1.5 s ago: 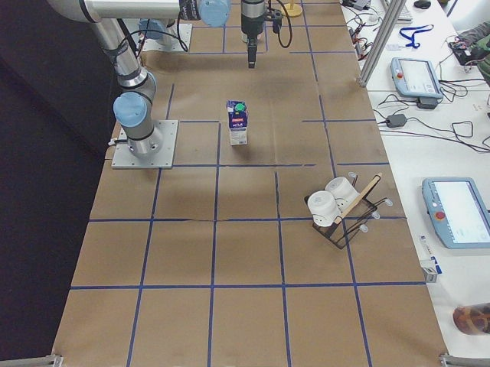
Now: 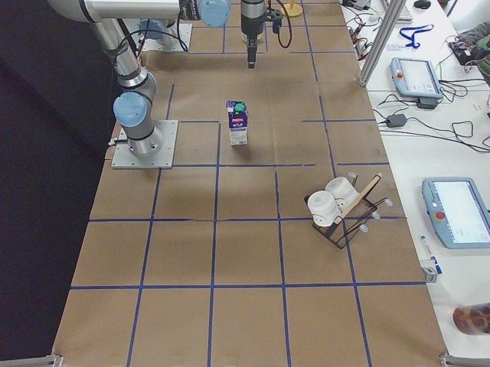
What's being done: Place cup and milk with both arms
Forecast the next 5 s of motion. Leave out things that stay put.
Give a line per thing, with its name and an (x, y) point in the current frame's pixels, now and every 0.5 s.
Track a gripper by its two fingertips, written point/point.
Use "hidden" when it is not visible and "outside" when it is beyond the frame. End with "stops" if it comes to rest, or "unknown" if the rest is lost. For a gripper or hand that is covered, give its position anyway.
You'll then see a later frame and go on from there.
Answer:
white mug: (250, 33) (250, 33) (250, 33) (250, 33) (250, 33) (250, 33) (250, 33) (250, 32) (251, 30) (263, 30) (279, 29)
right gripper: outside outside outside (248, 20)/(248, 15) (248, 25)/(248, 19) (248, 27)/(248, 22) (248, 27)/(248, 24) (249, 26)/(249, 22) (249, 24)/(249, 21) (261, 23)/(261, 20) (277, 23)/(277, 20)

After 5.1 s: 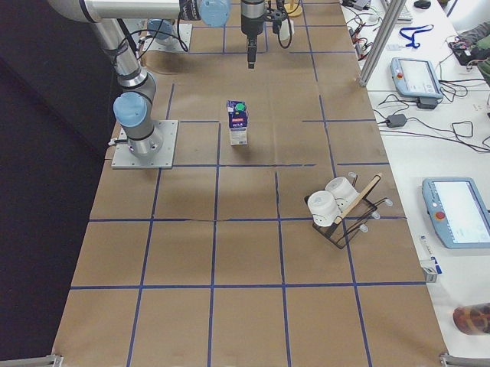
white mug: (283, 29) (293, 41) (300, 50) (300, 57) (300, 63) (299, 68) stops
left gripper: (251, 68)/(251, 62) (251, 68)/(251, 62) (251, 68)/(251, 62) (251, 68)/(251, 62) (251, 68)/(251, 62) (252, 69)/(252, 63) (253, 74)/(253, 67) (246, 86)/(246, 79) (239, 98)/(239, 90) (239, 106)/(239, 98) (241, 113)/(241, 105)
right gripper: (281, 23)/(281, 20) (292, 34)/(292, 31) (299, 43)/(298, 40) (298, 50)/(298, 46) (298, 57)/(297, 52) (298, 59)/(297, 54) (297, 54)/(296, 48) outside outside outside outside

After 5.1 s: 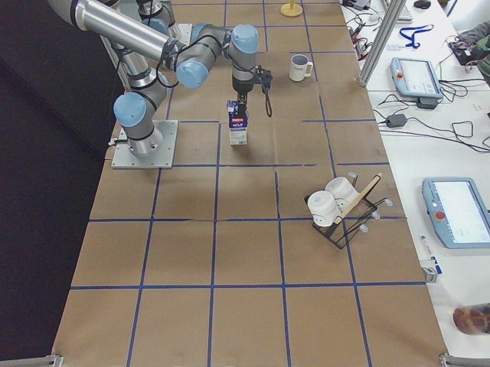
blue and white milk carton: (237, 122) (237, 122) (238, 122) (239, 122) (258, 107) (278, 92) (298, 76) (301, 74) stops
left gripper: (241, 115)/(241, 106) (239, 114)/(239, 107) (238, 114)/(238, 108) (240, 113)/(240, 109) (259, 97)/(259, 93) (280, 80)/(279, 76) (301, 63)/(300, 59) (303, 61)/(303, 57) (305, 61)/(304, 57) (305, 61)/(304, 56) (298, 59)/(297, 54)

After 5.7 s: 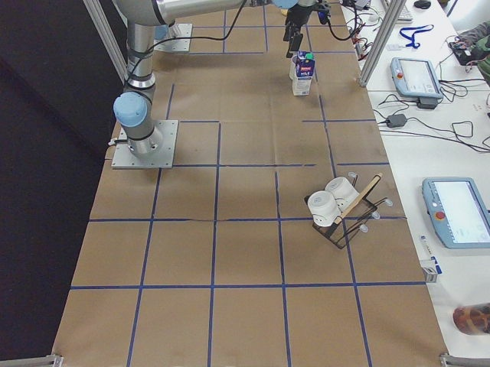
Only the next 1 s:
left gripper: (289, 57)/(289, 51) (274, 63)/(274, 57) (259, 69)/(259, 63)

